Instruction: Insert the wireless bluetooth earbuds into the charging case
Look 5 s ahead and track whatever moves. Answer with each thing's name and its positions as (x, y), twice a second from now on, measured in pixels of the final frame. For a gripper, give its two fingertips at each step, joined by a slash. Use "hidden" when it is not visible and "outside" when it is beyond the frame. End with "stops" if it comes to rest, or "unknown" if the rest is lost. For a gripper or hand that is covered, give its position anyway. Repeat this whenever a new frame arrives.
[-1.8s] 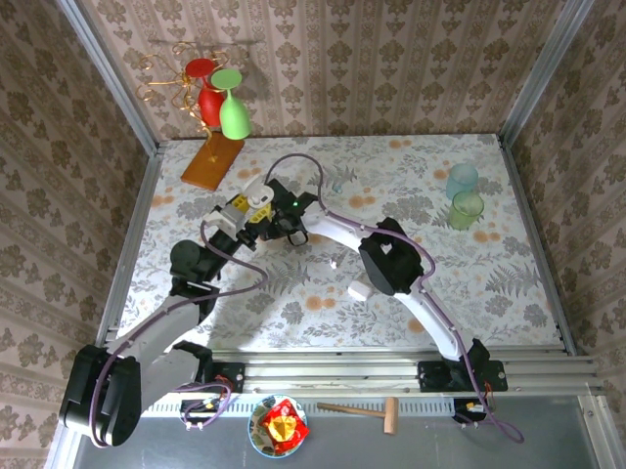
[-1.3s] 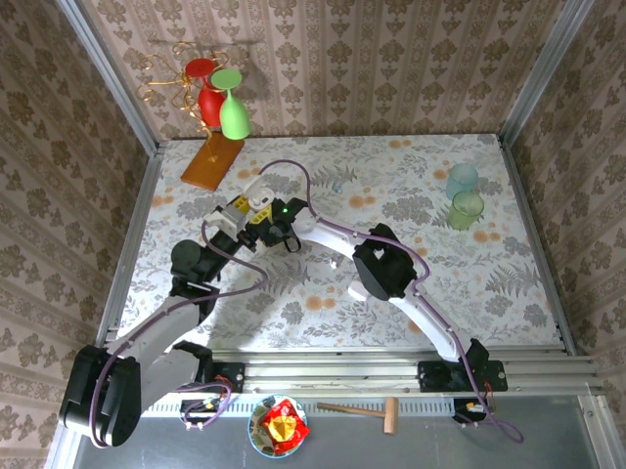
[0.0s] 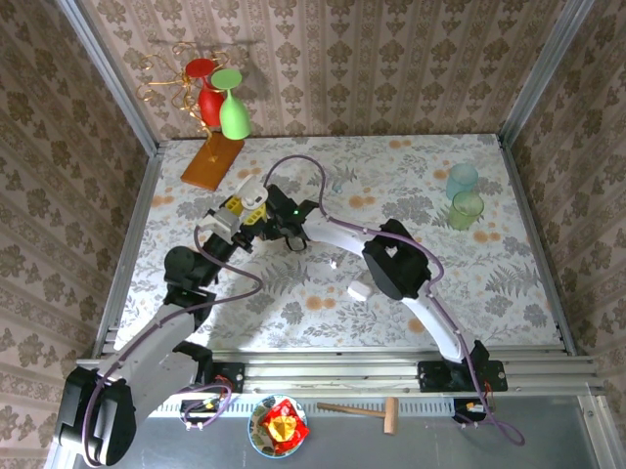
round white charging case: (252, 193) (252, 193) (253, 194) (253, 194) (256, 196) (260, 198) stops
robot's left gripper: (250, 195)/(262, 203) (250, 195)/(262, 203) (251, 196)/(263, 204) (252, 196)/(263, 204) (255, 197)/(266, 205) (261, 199)/(272, 207) stops
robot's right gripper: (264, 228)/(276, 225) (267, 234)/(275, 231) (268, 236)/(277, 232) (275, 239)/(281, 237) (319, 238)/(325, 235) (341, 253)/(351, 249) (345, 250)/(360, 249) (340, 260)/(351, 262) (335, 250)/(345, 251) (341, 248)/(352, 248) (336, 247)/(343, 247)

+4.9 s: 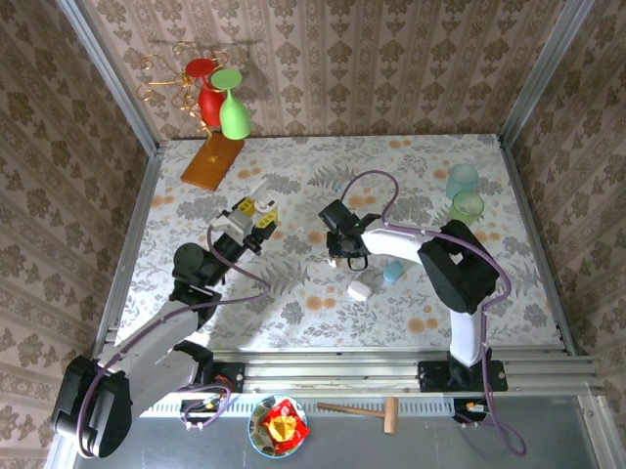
round white charging case: (263, 199) (263, 199) (263, 199) (263, 199) (263, 199) (263, 199) (270, 202) (284, 206) (295, 210) stops
white earbud: (333, 263) (333, 263) (333, 263) hidden hidden hidden hidden hidden (305, 207) stops
robot's left gripper: (263, 199)/(274, 207) (263, 199)/(274, 208) (263, 199)/(274, 208) (263, 199)/(274, 208) (263, 199)/(274, 208) (262, 199)/(273, 208) (264, 200)/(275, 208) (283, 208)/(291, 218) (295, 212)/(302, 223) stops
robot's right gripper: (337, 248)/(345, 248) (333, 247)/(342, 247) (337, 253)/(346, 249) (337, 254)/(345, 250) (338, 257)/(345, 254) (340, 256)/(344, 254) (345, 242)/(349, 241) (325, 211)/(328, 211) (309, 203)/(311, 203) stops

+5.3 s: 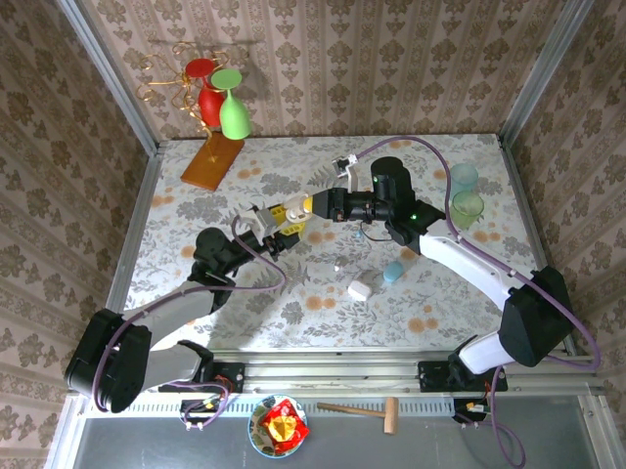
robot's right gripper: (305, 204)/(307, 204) (306, 204)/(310, 204) (303, 201)/(310, 202) (300, 203)/(312, 203) (305, 210)/(316, 209) (307, 209)/(317, 208) (306, 201)/(316, 201) (308, 200)/(319, 199) (303, 196)/(318, 193) (297, 193)/(315, 193) (297, 202)/(308, 209)

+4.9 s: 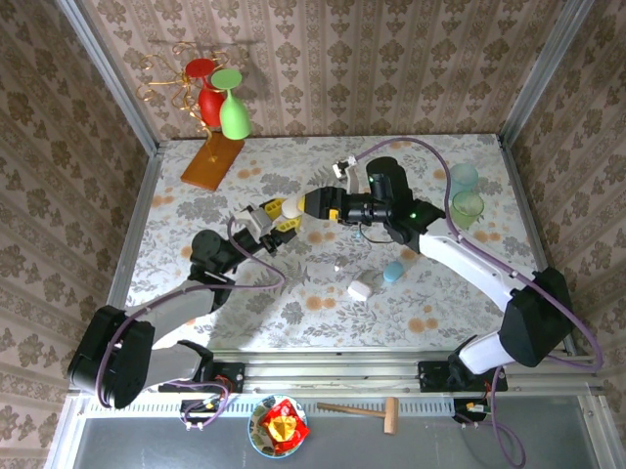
round white charging case: (291, 207) (292, 207) (309, 203) (374, 206) (383, 212) stops
rectangular white charging case: (359, 290) (359, 290) (359, 290) (359, 290) (359, 290) (359, 290) (359, 290) (358, 289) (357, 286) (356, 283) (354, 278)
robot's left gripper: (292, 204)/(300, 215) (293, 203)/(302, 214) (282, 194)/(307, 225) (294, 218)/(315, 250) (296, 220)/(316, 252) (277, 209)/(303, 232) (270, 205)/(298, 222) (269, 206)/(297, 223) (269, 205)/(297, 222) (271, 206)/(298, 223) (274, 207)/(300, 223)
robot's right gripper: (300, 205)/(315, 209) (291, 200)/(293, 205) (312, 194)/(314, 198) (376, 196)/(381, 201) (383, 201)/(393, 211) (388, 214)/(415, 223) (351, 289)/(380, 277) (360, 293)/(376, 285) (357, 294)/(374, 283) (353, 288)/(372, 277) (354, 283)/(365, 275)

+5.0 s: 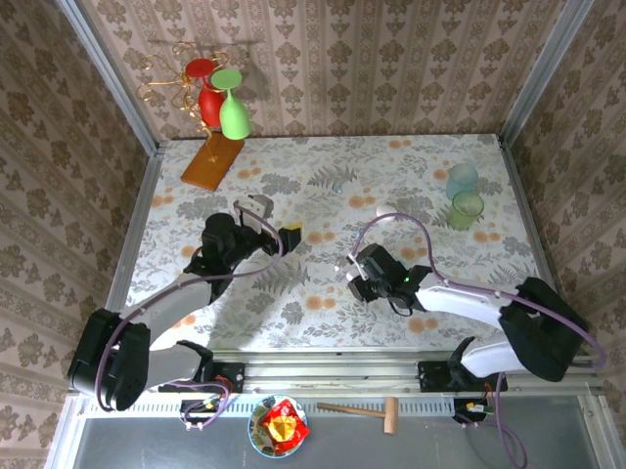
rectangular white charging case: (354, 278) (328, 245) (317, 241) (315, 240) (314, 239) (314, 237) (312, 235) (309, 234) (304, 228) (297, 222) (295, 224)
robot's left gripper: (274, 207)/(300, 223) (287, 220)/(302, 228) (310, 234)/(316, 238) (314, 233)/(319, 237) (316, 232)/(318, 234) (313, 242)/(314, 247) (316, 242)/(317, 248) (317, 245)/(318, 252) (302, 226)/(305, 232) (297, 223)/(300, 230) (296, 226)/(299, 232)
robot's right gripper: (355, 283)/(366, 276) (332, 253)/(341, 238) (322, 246)/(327, 231) (315, 243)/(321, 227) (313, 242)/(321, 222) (325, 249)/(336, 218) (322, 245)/(332, 222) (325, 236)/(338, 214) (348, 214)/(375, 200) (335, 243)/(356, 243) (327, 260)/(344, 260)

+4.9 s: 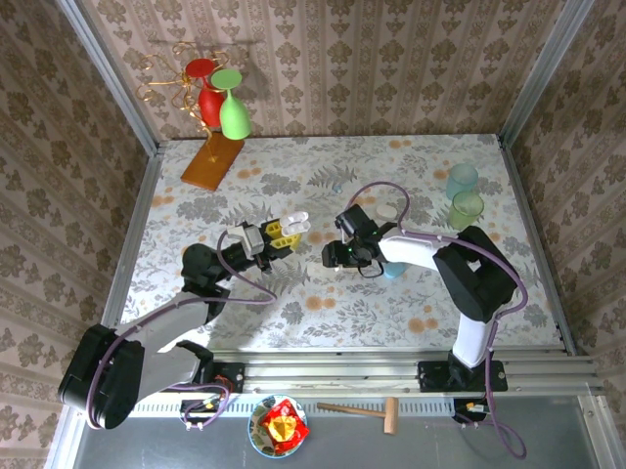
robot's right gripper: (327, 260)/(344, 259) (321, 269)/(336, 269) (322, 260)/(337, 257) (327, 268)/(340, 263) (331, 270)/(341, 264) (334, 272)/(343, 266) (334, 271)/(341, 266) (331, 267)/(340, 262) (334, 266)/(344, 262) (336, 266)/(340, 264) (340, 241)/(344, 240)

